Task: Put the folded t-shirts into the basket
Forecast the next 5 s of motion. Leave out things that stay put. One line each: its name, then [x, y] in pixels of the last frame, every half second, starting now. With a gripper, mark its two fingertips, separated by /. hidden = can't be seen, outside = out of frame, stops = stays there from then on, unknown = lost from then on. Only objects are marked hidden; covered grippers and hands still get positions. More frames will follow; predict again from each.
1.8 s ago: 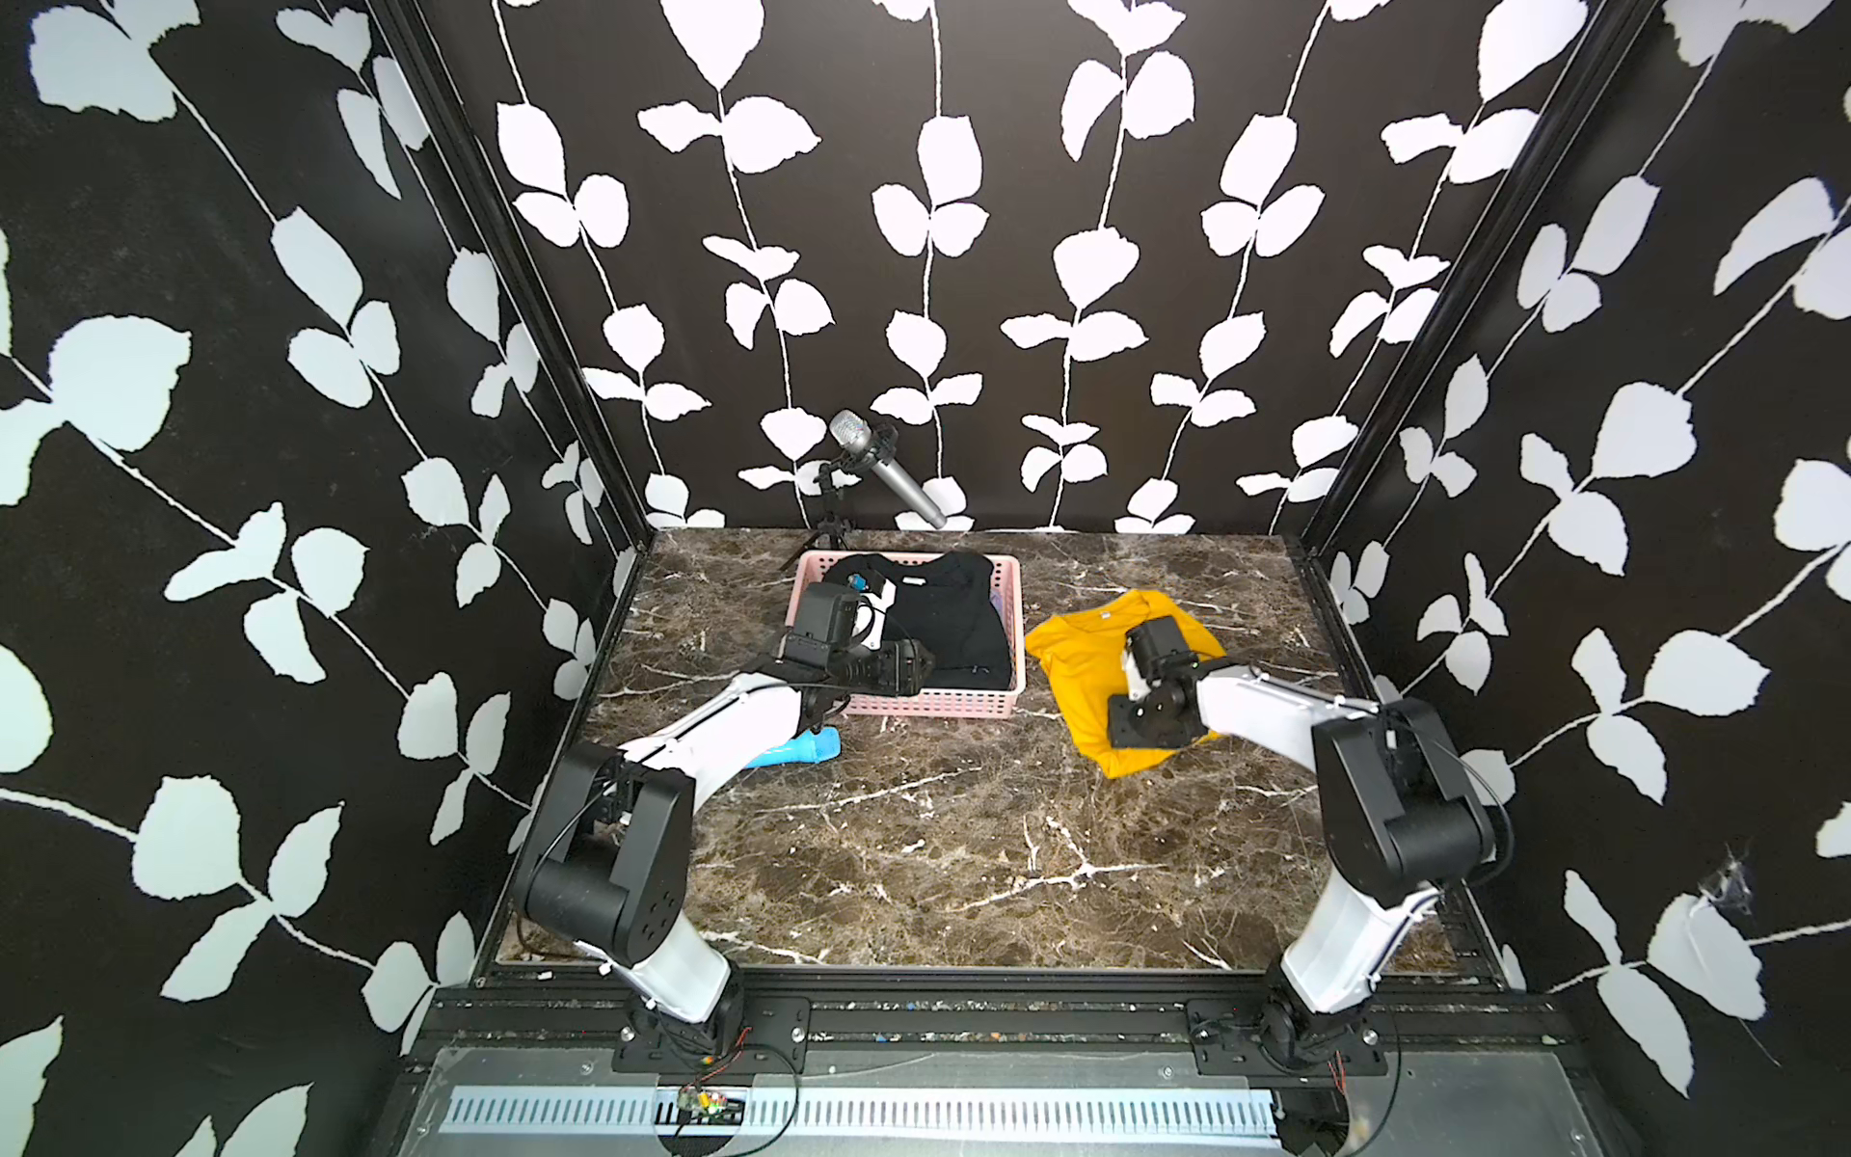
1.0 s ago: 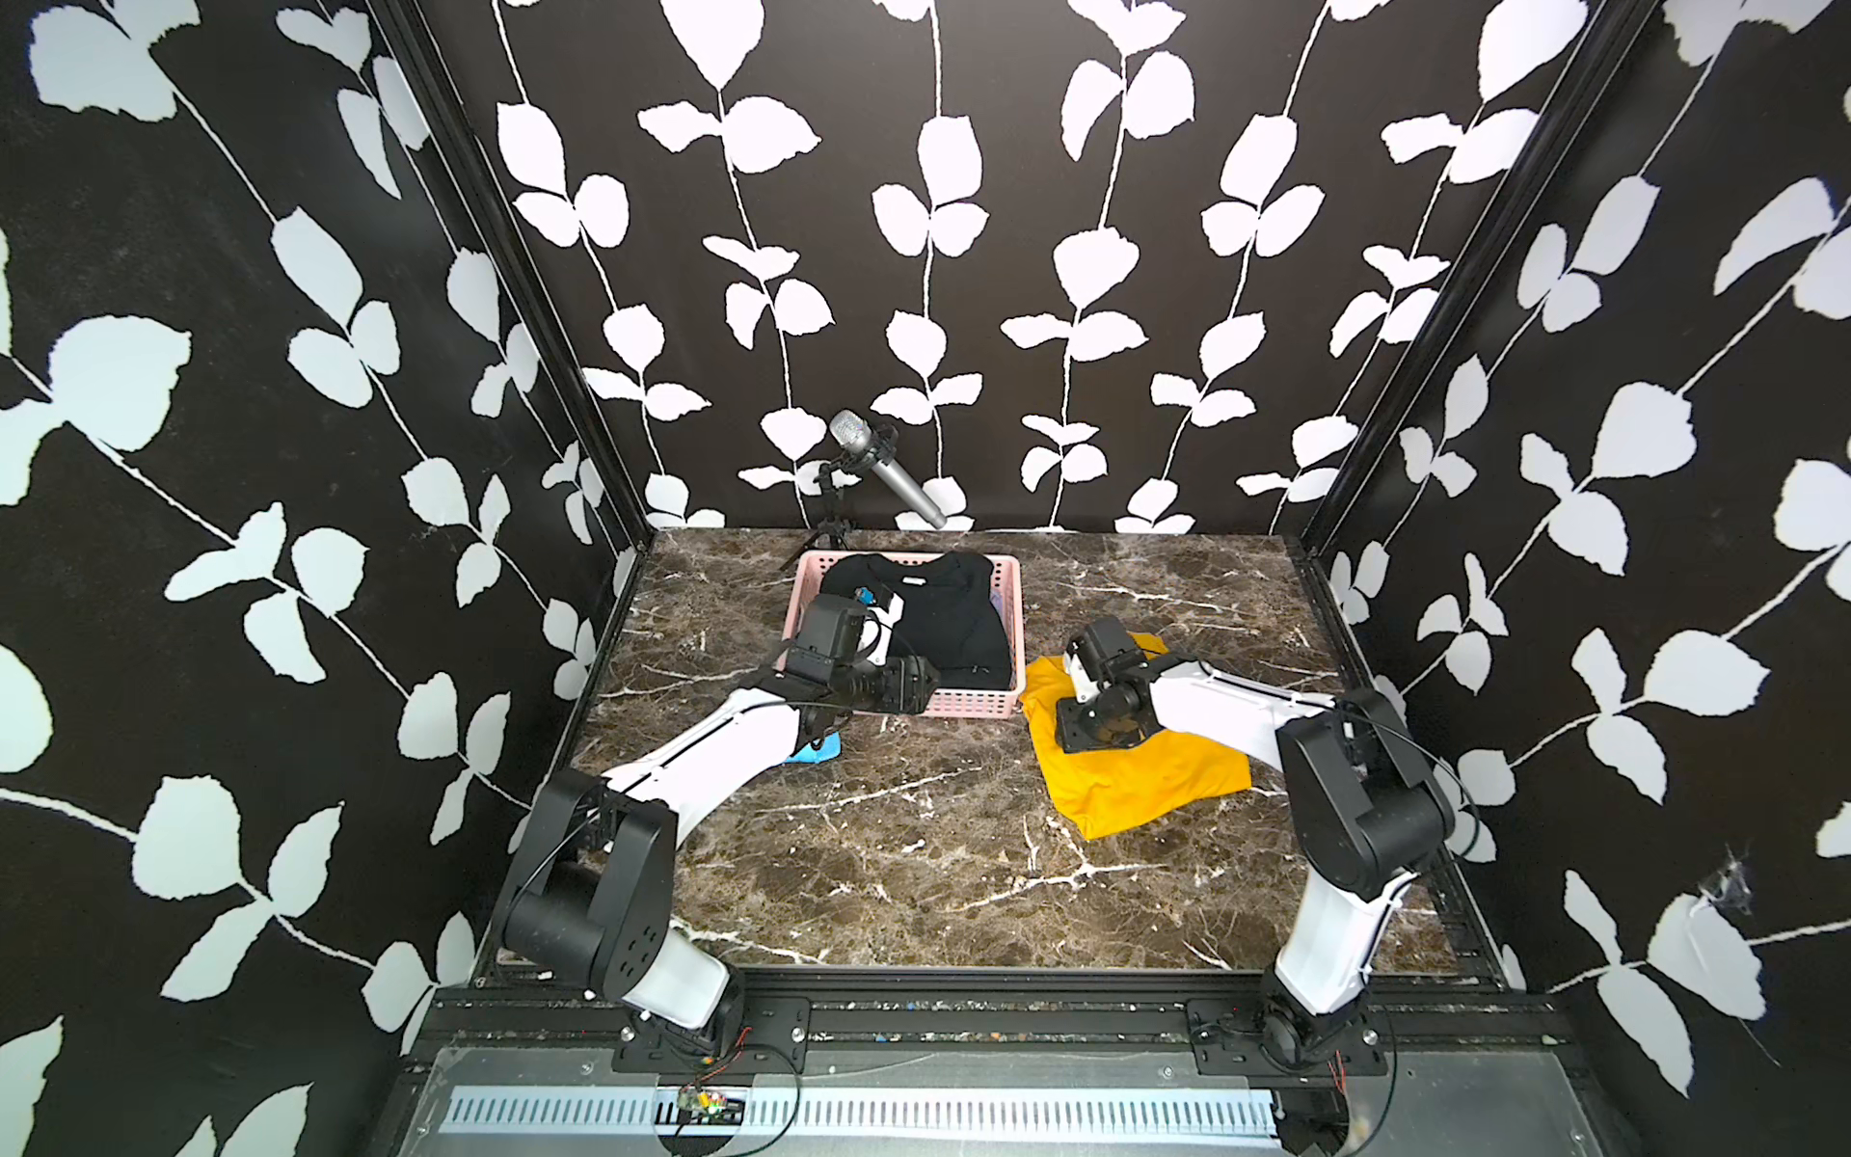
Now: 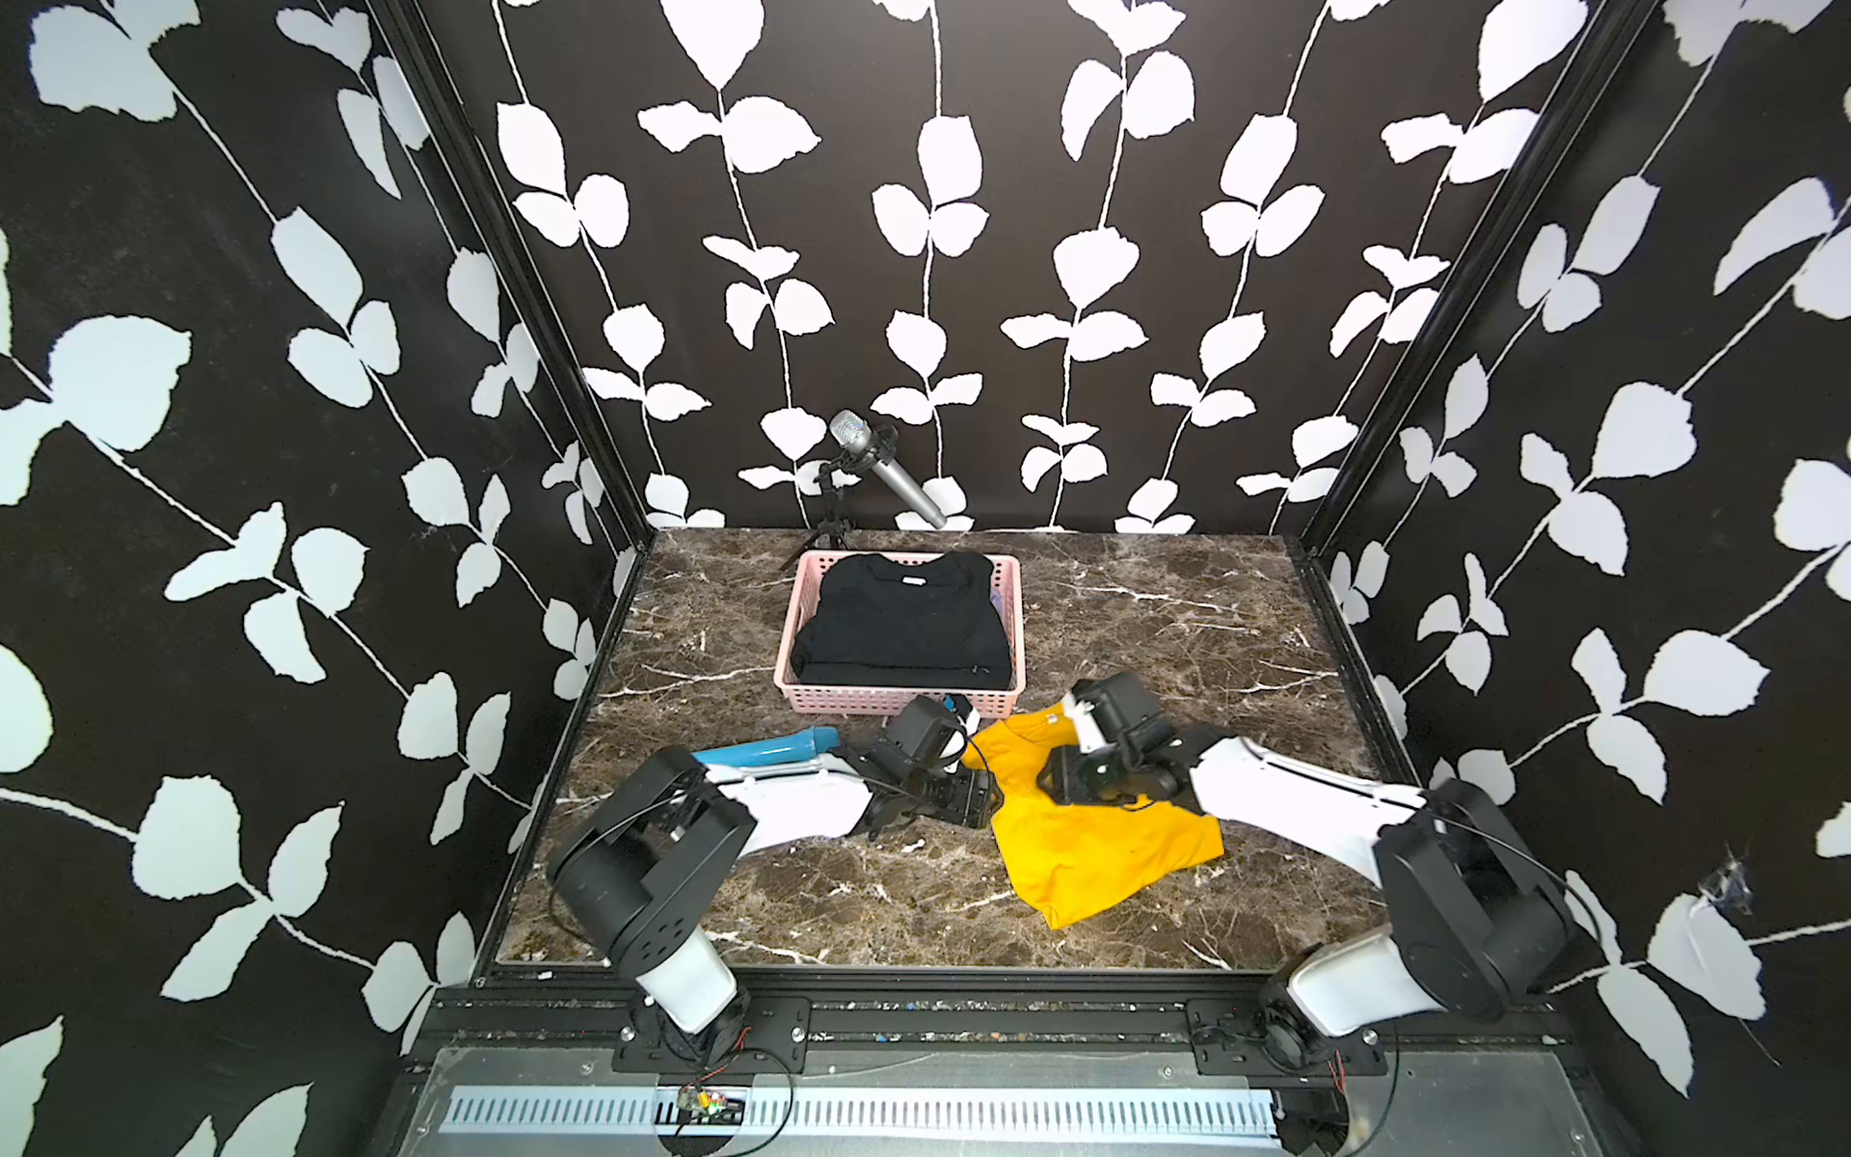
yellow folded t-shirt: [1090, 813] [1099, 807] [1105, 807] [1101, 810] [1091, 804] [1079, 781] [1059, 736] [984, 638] [911, 610] [894, 617] [896, 621]
robot's left gripper: [961, 790]/[1004, 799] [991, 775]/[1021, 783] [1010, 773]/[1012, 773] [1006, 775]/[1008, 775] [1000, 775]/[1002, 775] [994, 766]/[996, 766] [981, 700]/[983, 701] [907, 594]/[910, 595] [825, 551]/[827, 550] [821, 560]/[823, 560] [833, 575]/[835, 575]
robot's right gripper: [1040, 782]/[1068, 785] [1126, 706]/[1167, 715] [1120, 722]/[1163, 727] [1116, 728]/[1158, 734] [1108, 741]/[1116, 743] [1107, 720]/[1109, 721] [1095, 666]/[1096, 667] [1046, 586]/[1048, 587] [970, 555]/[972, 556] [944, 558]/[947, 559] [960, 572]/[962, 572]

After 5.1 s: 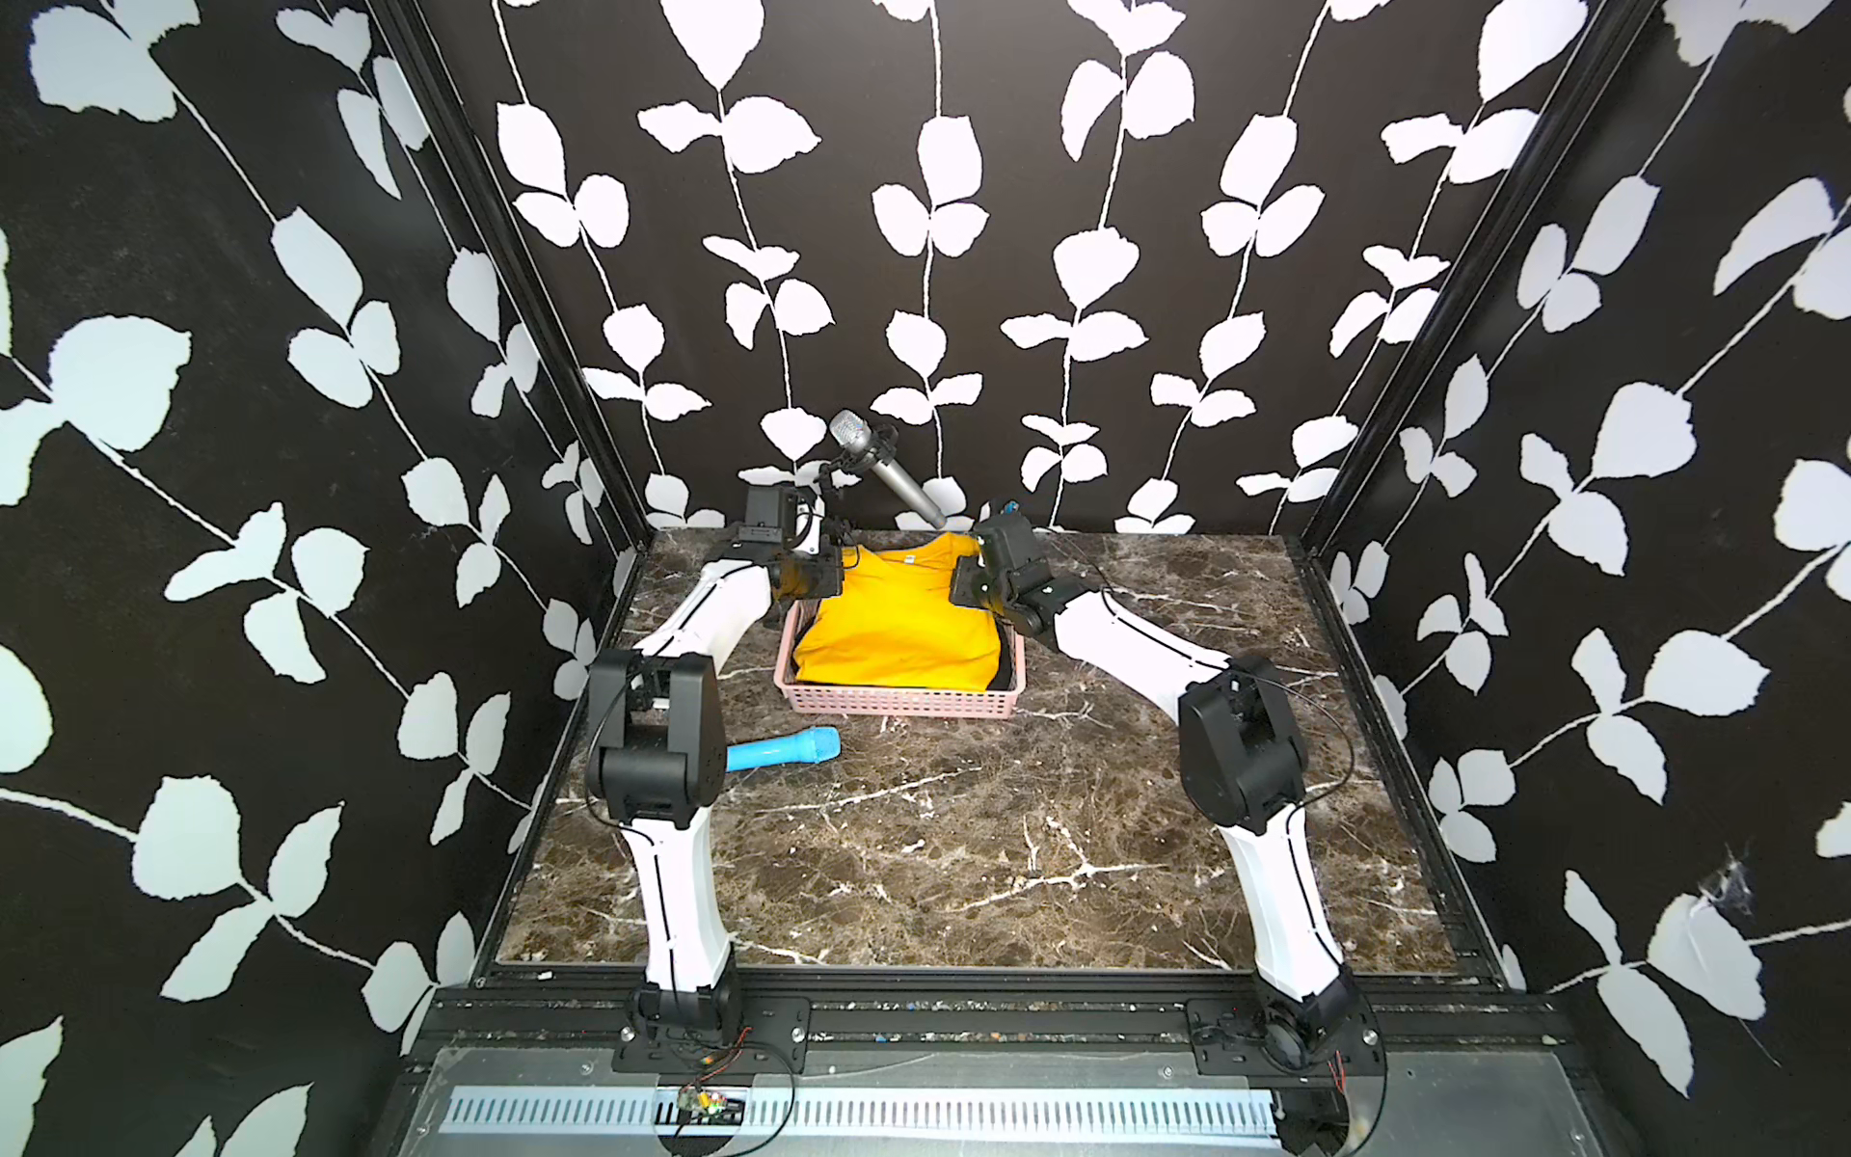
robot's left gripper: [835, 575]/[837, 575] [826, 588]/[845, 587] [806, 566]/[840, 564] [840, 574]/[870, 571] [835, 593]/[867, 591] [832, 621]/[868, 620] [832, 665]/[868, 664] [807, 647]/[847, 645] [727, 678]/[799, 669] [690, 694]/[764, 677] [695, 697]/[767, 688]
robot's right gripper: [962, 572]/[964, 573] [972, 587]/[987, 588] [972, 557]/[1000, 557] [949, 559]/[969, 558] [959, 588]/[982, 588] [948, 609]/[973, 606] [944, 672]/[965, 669] [970, 644]/[999, 639] [1089, 656]/[1161, 645] [1210, 723]/[1289, 733] [1221, 713]/[1298, 725]

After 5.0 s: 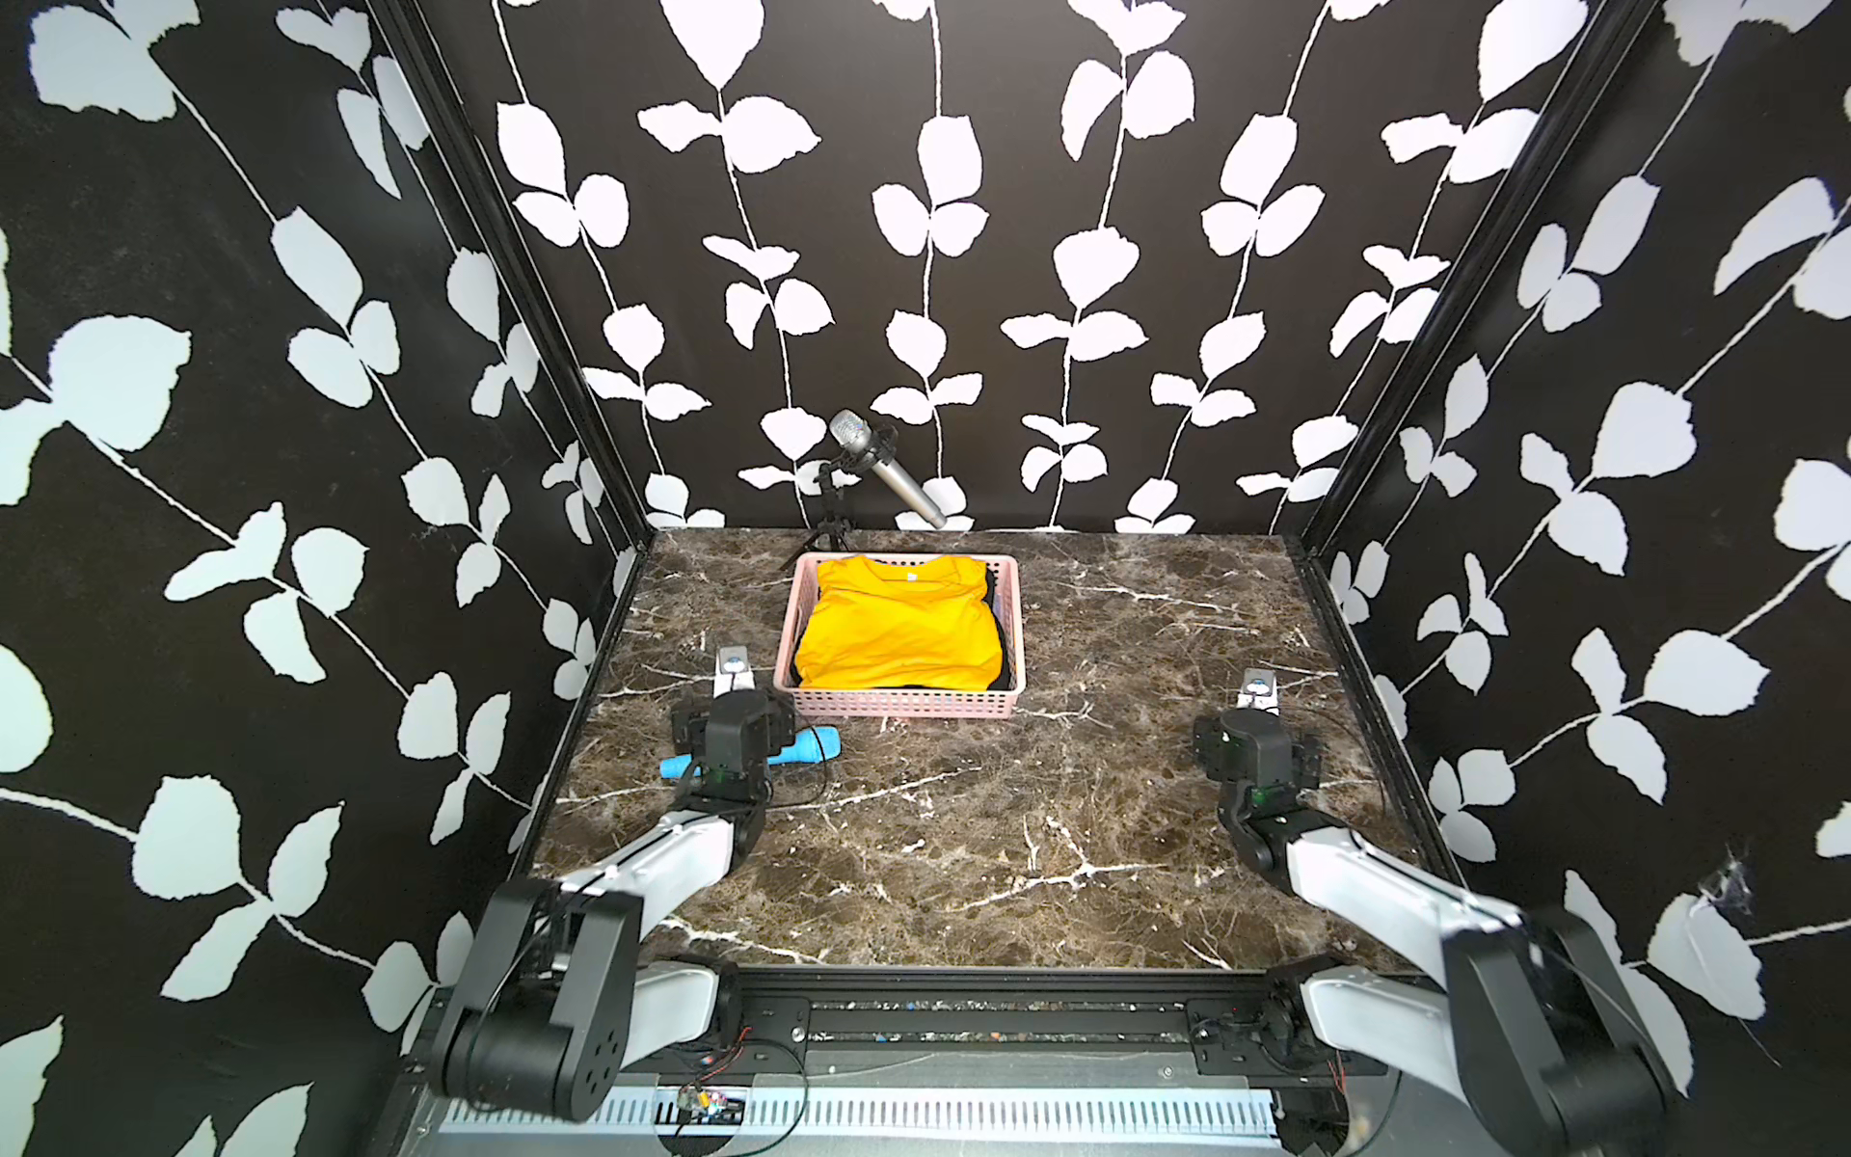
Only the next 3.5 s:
robot's right gripper: [1219, 714]/[1295, 725] [1198, 683]/[1270, 690] [1208, 706]/[1279, 714] [1206, 686]/[1276, 693] stops

